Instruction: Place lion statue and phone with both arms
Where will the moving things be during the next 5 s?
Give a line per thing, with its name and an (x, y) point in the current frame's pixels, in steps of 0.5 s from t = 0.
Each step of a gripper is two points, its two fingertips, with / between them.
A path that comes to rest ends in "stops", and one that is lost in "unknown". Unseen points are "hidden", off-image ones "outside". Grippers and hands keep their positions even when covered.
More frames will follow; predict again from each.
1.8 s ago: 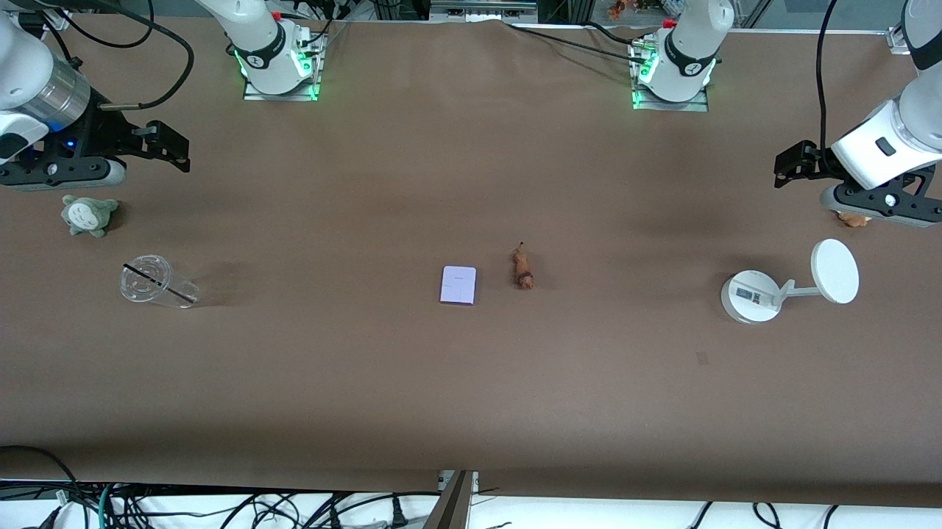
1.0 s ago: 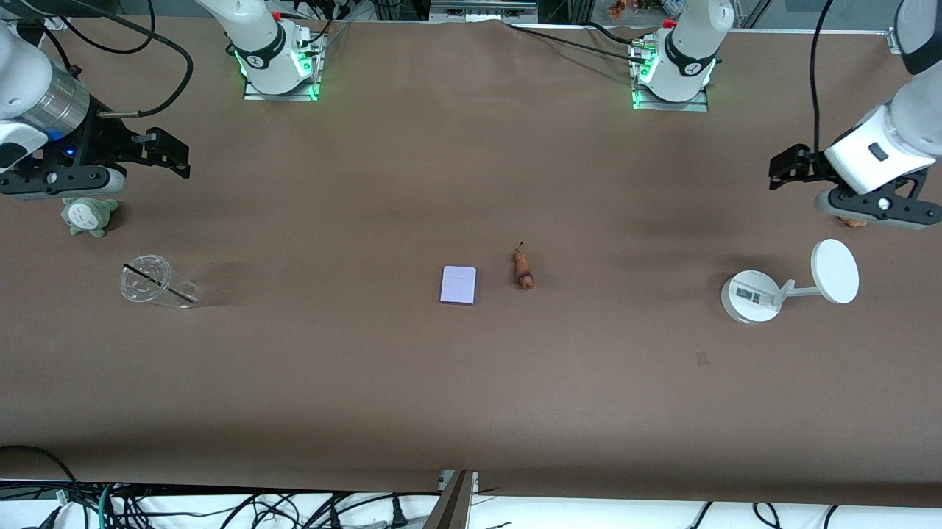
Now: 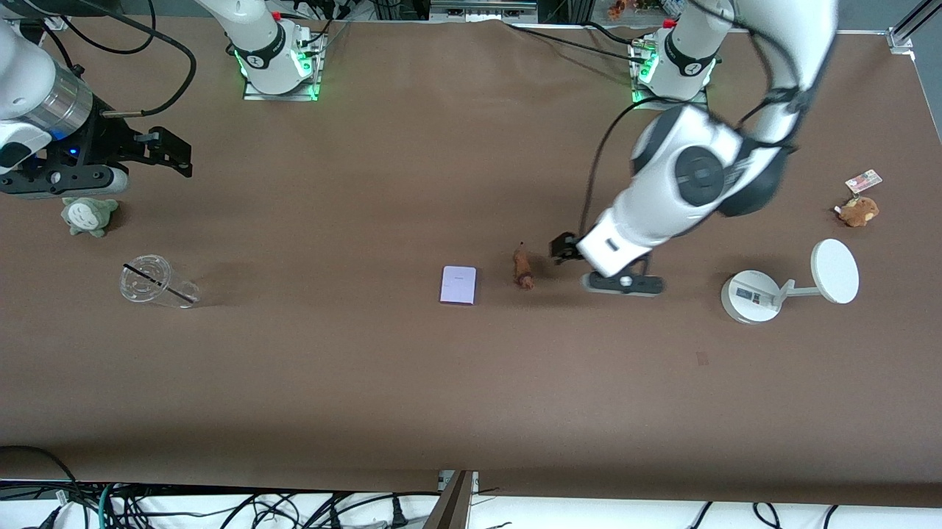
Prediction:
brown lion statue: (523, 267) hidden hidden hidden hidden hidden hidden (720, 287) (716, 289) (700, 291) (692, 292)
robot's left gripper: (561, 259)/(606, 264) (512, 264)/(553, 267) (503, 266)/(542, 269) (501, 264)/(539, 267) (507, 265)/(532, 267) (520, 265)/(535, 266) (615, 258)/(632, 260) (707, 276)/(724, 279) (709, 284)/(725, 288) (689, 287)/(703, 291) (680, 286)/(707, 296)
robot's right gripper: (129, 176)/(187, 173) (129, 176)/(187, 173) (129, 176)/(187, 173) (133, 179)/(191, 176) (149, 184)/(205, 179) (149, 184)/(205, 179) (163, 183)/(219, 178) (248, 198)/(301, 196) (330, 237)/(377, 237) (387, 269)/(430, 267) (423, 283)/(462, 279)

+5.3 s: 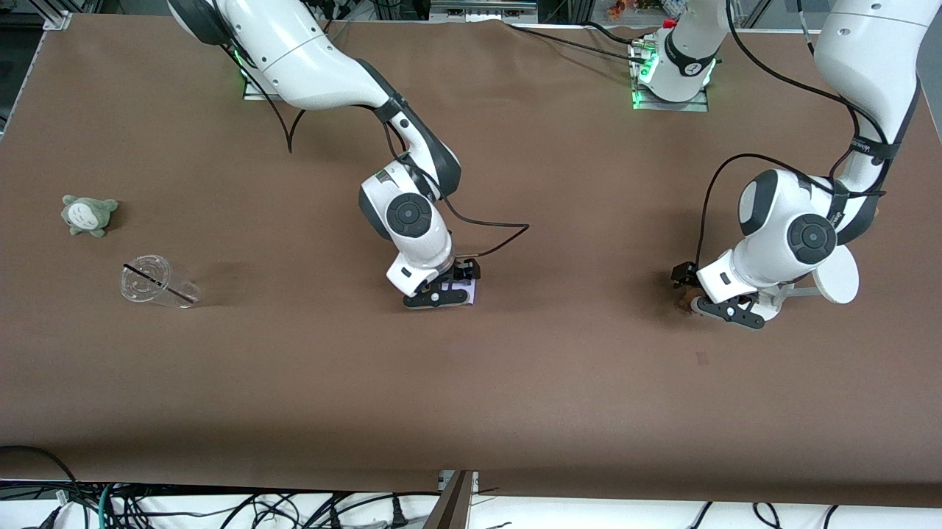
lavender folded phone: (458, 285) (458, 285) (458, 285) (458, 285) (433, 286) (374, 273) (293, 256) (256, 274) (219, 293) (214, 309) (232, 316)
robot's left gripper: (678, 285)/(717, 298) (698, 270)/(743, 285) (770, 256)/(829, 268) (826, 237)/(891, 244) (810, 204)/(874, 209) (812, 194)/(874, 198) stops
robot's right gripper: (429, 285)/(467, 281) (436, 287)/(473, 283) (439, 288)/(476, 284) (441, 289)/(474, 286) (428, 300)/(462, 298) (358, 270)/(399, 273) (250, 239)/(299, 242) (181, 257)/(227, 256) (176, 291)/(217, 288) (196, 309)/(233, 306) (215, 317)/(250, 314)

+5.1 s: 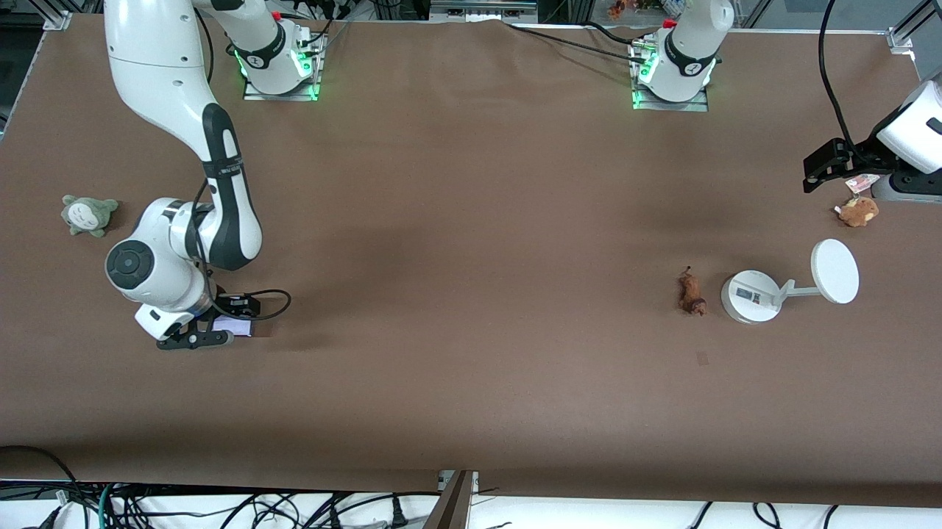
robot's right gripper: (216, 318)/(251, 315) (219, 319)/(254, 316) (216, 319)/(257, 316) (218, 311)/(259, 306) (194, 263)/(239, 260) (165, 209)/(218, 209) (154, 199)/(209, 200) (154, 197)/(208, 199) (130, 191)/(186, 192) (129, 172)/(184, 175) (127, 160)/(183, 161)

